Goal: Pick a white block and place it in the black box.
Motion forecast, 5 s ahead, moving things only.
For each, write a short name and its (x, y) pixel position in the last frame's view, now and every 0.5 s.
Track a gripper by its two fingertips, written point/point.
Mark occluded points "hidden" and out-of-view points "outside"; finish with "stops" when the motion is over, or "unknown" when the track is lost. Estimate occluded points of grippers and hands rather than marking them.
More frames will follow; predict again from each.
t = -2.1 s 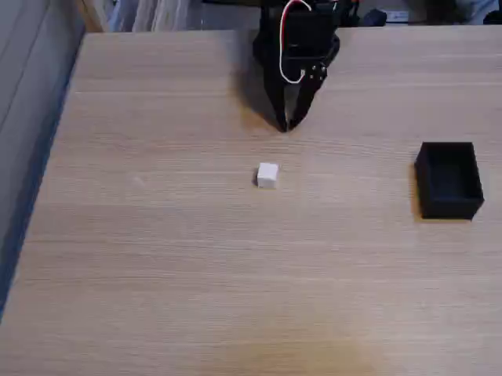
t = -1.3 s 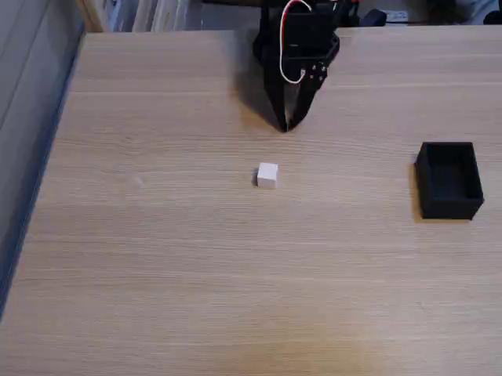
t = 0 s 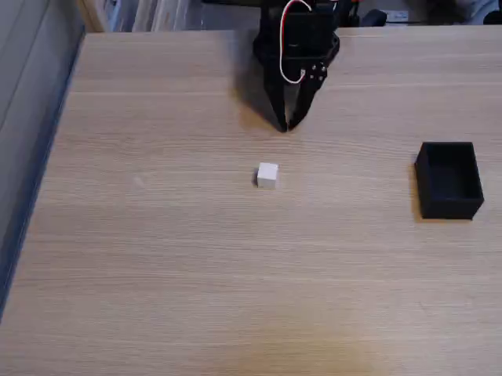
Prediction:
white block: (267, 175) (267, 175) (267, 175) (267, 175) (267, 175) (267, 175) (266, 175) (260, 174) (284, 162) (324, 142) (371, 124)
gripper: (288, 129)/(288, 129) (283, 125)/(283, 125) (285, 126)/(293, 126) (266, 147)/(290, 151) (256, 157)/(286, 163) (254, 170)/(284, 176) (253, 177)/(281, 183) (253, 178)/(265, 180) (257, 174)/(270, 175) (295, 152)/(310, 152) (363, 127)/(377, 123)

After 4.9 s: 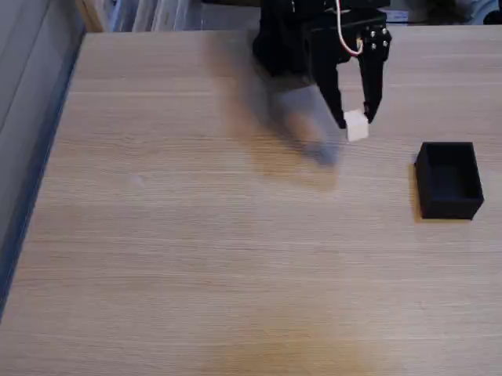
white block: (356, 125) (433, 117) (471, 129) (471, 142) (447, 194) stops
gripper: (347, 130)/(361, 127) (424, 123)/(436, 116) (465, 135)/(477, 127) (466, 149)/(480, 141) (464, 153)/(492, 139) (429, 149)/(461, 136) (351, 145)/(387, 136) (293, 140)/(294, 140) (287, 136)/(287, 136) (291, 135)/(291, 135) (291, 128)/(291, 128)

